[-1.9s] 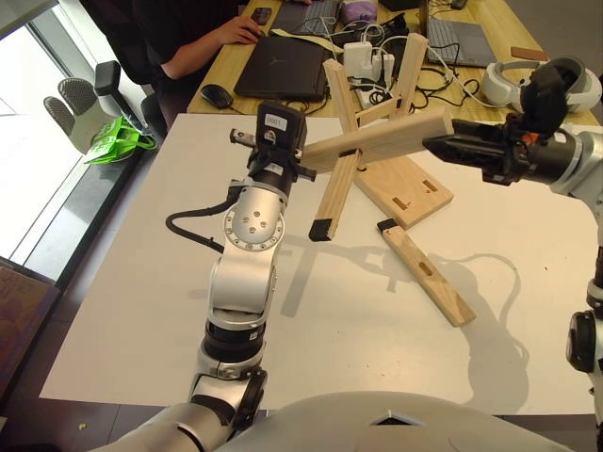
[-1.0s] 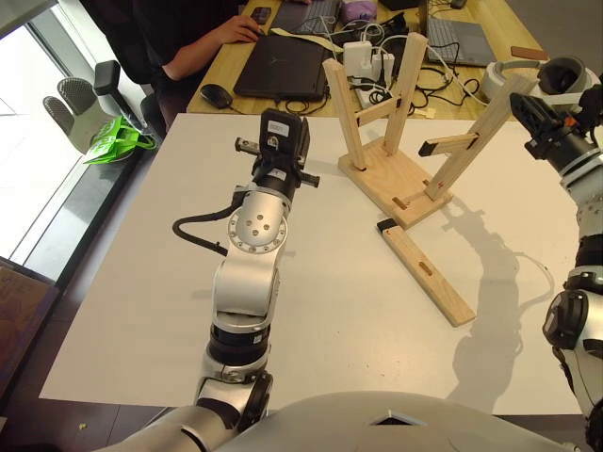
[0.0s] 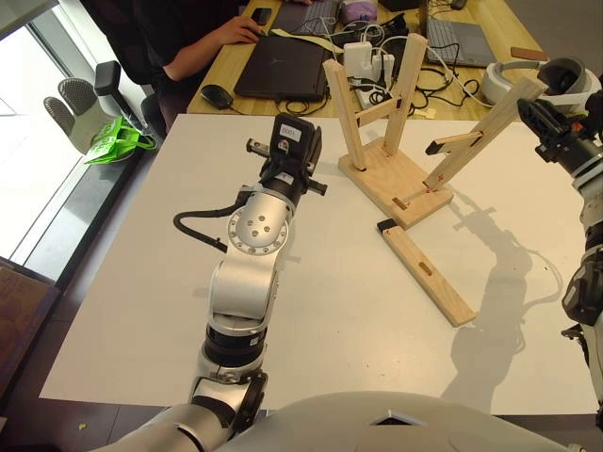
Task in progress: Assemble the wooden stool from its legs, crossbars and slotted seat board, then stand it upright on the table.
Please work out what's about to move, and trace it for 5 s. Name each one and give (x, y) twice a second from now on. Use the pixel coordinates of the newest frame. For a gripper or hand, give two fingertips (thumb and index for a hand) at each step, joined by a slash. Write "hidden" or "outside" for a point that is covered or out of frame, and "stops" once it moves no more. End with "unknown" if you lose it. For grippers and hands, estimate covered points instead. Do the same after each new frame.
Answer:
wooden leg with crossbar: (476, 137) (460, 147) (453, 147) stops
slotted wooden leg with black tip: (427, 272) (423, 273) (419, 275) (417, 277) (417, 277) (417, 277) (416, 277) (412, 279) stops
left gripper: (291, 125)/(318, 131) (285, 121)/(314, 126) (282, 118)/(311, 123) (272, 121)/(300, 124) (261, 121)/(290, 123) (261, 118)/(290, 121) (263, 116)/(292, 120) stops
right gripper: (518, 100)/(535, 99) (493, 120)/(510, 117) (494, 108)/(510, 107) (503, 105)/(517, 100) (480, 228)/(492, 211) (455, 311)/(465, 287) (449, 327)/(455, 301) (448, 323)/(450, 309) (444, 294)/(446, 289) (440, 299)/(443, 286) (436, 298)/(441, 275)

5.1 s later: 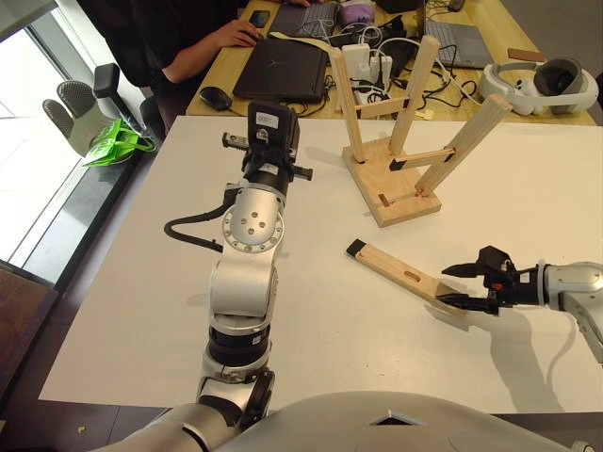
slotted wooden leg with black tip: (411, 278) (421, 269) (413, 256) (405, 242) (371, 198) (303, 173) (350, 121) (343, 123) (346, 123) (321, 108) (304, 108)
left gripper: (266, 112)/(295, 116) (266, 112)/(295, 116) (264, 111)/(294, 115) (263, 109)/(293, 114) (272, 109)/(301, 114) (303, 122)/(325, 129) (301, 146)/(325, 152) (294, 138)/(320, 144) (303, 128)/(328, 134) (306, 123)/(328, 129) (293, 109)/(318, 113)
right gripper: (435, 298)/(441, 272) (434, 321)/(449, 279) (435, 297)/(448, 265) (436, 273)/(447, 251) (411, 229)/(422, 210) (355, 196)/(367, 174) (334, 104)/(350, 81) (334, 105)/(351, 92) (349, 91)/(368, 90) (324, 82)/(345, 81) (305, 90)/(328, 87)

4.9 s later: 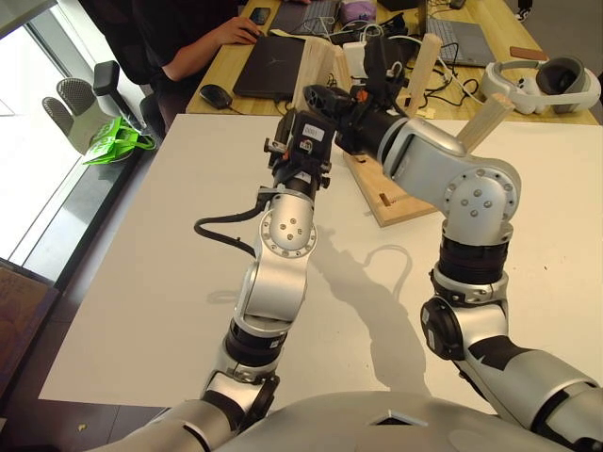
slotted wooden leg with black tip: (303, 108) (306, 109) (309, 119) (304, 115) (295, 103) (294, 94) (325, 94) (356, 94) (386, 97) (400, 99) (374, 106)
left gripper: (293, 109)/(318, 113) (293, 106)/(318, 113) (306, 105)/(321, 122) (304, 101)/(319, 122) (294, 94)/(310, 115) (293, 87)/(306, 107) (326, 83)/(326, 94) (360, 79)/(345, 81) (390, 79)/(366, 77) (405, 111)/(382, 107) (380, 120)/(358, 118)
right gripper: (304, 89)/(328, 87) (307, 91)/(330, 89) (323, 94)/(346, 89) (324, 87)/(355, 76) (320, 78)/(356, 64) (323, 66)/(363, 51) (355, 41)/(392, 31) (388, 15)/(421, 12) (403, 0)/(438, 0) (393, 0)/(434, 0) (448, 0)/(494, 0)
hand on the left: (252, 26)/(263, 35) (252, 25)/(263, 34) (251, 23)/(262, 31) (251, 23)/(262, 31) (251, 23)/(262, 32) (251, 23)/(262, 30) (253, 18)/(263, 21) (254, 14)/(263, 11) stops

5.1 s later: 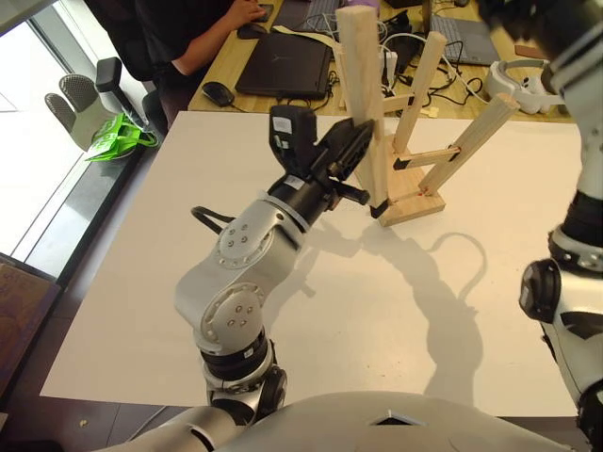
wooden leg with crossbar: (454, 149) (454, 149) (454, 149) (454, 149) (454, 149) (454, 149) (454, 149) (454, 149) (454, 147) (451, 146) (439, 150)
slotted wooden leg with black tip: (367, 108) (310, 83) (332, 81) (350, 84) (353, 94) (355, 112) (358, 123) (361, 131) (319, 117) (300, 124) (312, 135)
left gripper: (373, 121)/(351, 119) (317, 89)/(295, 91) (337, 90)/(315, 91) (356, 97)/(333, 96) (358, 98)/(332, 98) (363, 97)/(327, 100) (364, 95)/(325, 99) (362, 92)/(326, 96) (315, 73)/(282, 85) (295, 88)/(270, 101) (313, 99)/(290, 106)
right gripper: (462, 0)/(509, 0) (377, 135)/(416, 78) (346, 173)/(387, 127) (331, 162)/(369, 128) (339, 145)/(372, 121) (351, 154)/(378, 124) (352, 162)/(378, 125) (347, 172)/(375, 124) outside (584, 115)/(601, 109) (500, 126)/(515, 127)
hand on the left: (257, 14)/(267, 10) (255, 19)/(265, 15) (255, 19)/(265, 15) (255, 19)/(265, 15) (254, 18)/(263, 13) (250, 15)/(257, 7) (250, 18)/(257, 14) (251, 23)/(261, 28) (254, 25)/(265, 33) stops

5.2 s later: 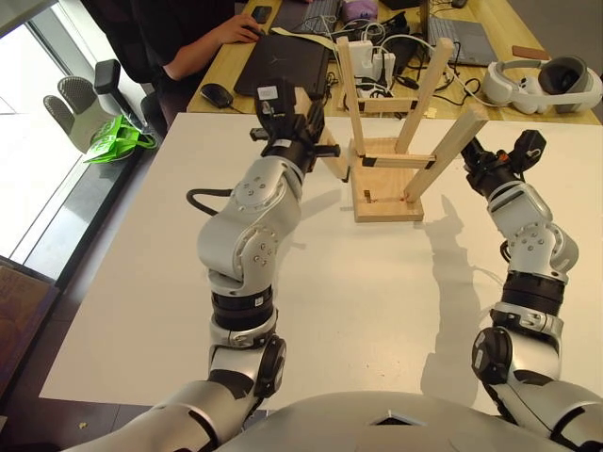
wooden seat board with two legs and crossbar: (388, 143) (388, 144) (387, 145) (386, 145) (384, 146) (386, 146) (390, 146) (401, 149) (406, 158) (391, 177) (385, 175)
wooden leg with crossbar: (434, 153) (427, 156) (422, 158) (419, 159) (416, 161) (416, 162) (418, 163) (425, 168) (428, 179) (417, 200) (412, 197)
slotted wooden leg with black tip: (317, 137) (318, 145) (316, 156) (318, 158) (320, 159) (327, 157) (336, 153) (350, 151) (355, 158) (342, 183) (336, 181)
left gripper: (319, 102)/(298, 105) (312, 111)/(289, 117) (304, 123)/(284, 135) (308, 126)/(287, 137) (311, 130)/(291, 139) (321, 126)/(301, 133) (334, 117)/(315, 120) (353, 117)/(334, 116) (362, 127)/(342, 125) (345, 153)/(325, 152) (339, 145)/(315, 146)
right gripper: (461, 132)/(474, 135) (483, 130)/(496, 131) (460, 113)/(497, 119) (454, 112)/(492, 116) (447, 111)/(488, 112) (438, 110)/(479, 110) (426, 109)/(468, 109) (425, 112)/(465, 113) (426, 105)/(464, 109) (408, 97)/(447, 100) (389, 109)/(429, 108)
hand on the left: (252, 24)/(263, 33) (252, 24)/(262, 33) (246, 13)/(253, 7) (247, 14)/(254, 7) (248, 15)/(255, 8) (251, 15)/(258, 9) (255, 15)/(264, 10) (253, 18)/(262, 13) (251, 20)/(260, 15) (256, 21)/(266, 17) (253, 25)/(264, 21)

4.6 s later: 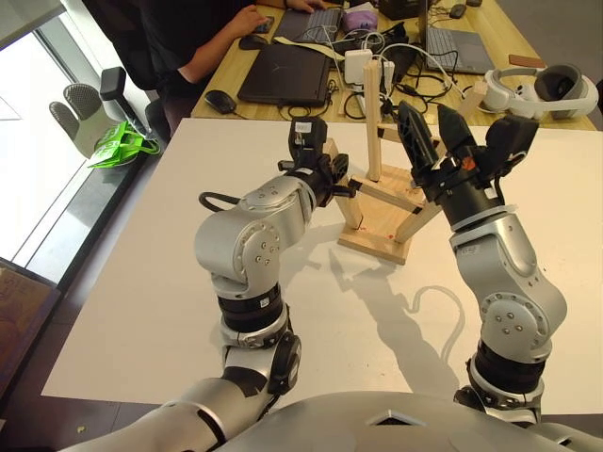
wooden seat board with two legs and crossbar: (390, 179) (384, 174) (378, 169) (375, 160) (373, 151) (372, 149) (371, 150) (373, 150) (376, 150) (376, 147) (376, 144)
wooden leg with crossbar: (417, 202) (410, 196) (403, 190) (401, 179) (400, 169) (403, 167) (405, 168) (413, 168) (422, 169) stops
slotted wooden leg with black tip: (342, 185) (334, 180) (327, 175) (323, 165) (321, 158) (321, 159) (322, 161) (330, 165) (340, 168) stops
left gripper: (346, 154)/(326, 153) (338, 142)/(312, 144) (330, 130)/(299, 134) (329, 85)/(288, 99) (324, 36)/(277, 61) (327, 28)/(279, 55) (332, 30)/(284, 56) (334, 32)/(286, 58) (334, 34)/(286, 60) outside outside
right gripper: (402, 102)/(440, 105) (385, 111)/(426, 109) (368, 120)/(413, 113) (361, 120)/(403, 112) (337, 114)/(379, 101) (340, 126)/(379, 113) (349, 144)/(385, 131) (351, 150)/(385, 141) (351, 152)/(383, 148) (394, 70)/(434, 70) (431, 0)/(478, 3)
hand on the left: (257, 23)/(269, 19) (252, 25)/(262, 21) (247, 28)/(256, 24) (247, 28)/(255, 24) (242, 16)/(252, 9) (241, 22)/(251, 17) (241, 33)/(252, 30) (246, 37)/(258, 36) (253, 39)/(265, 40) outside outside

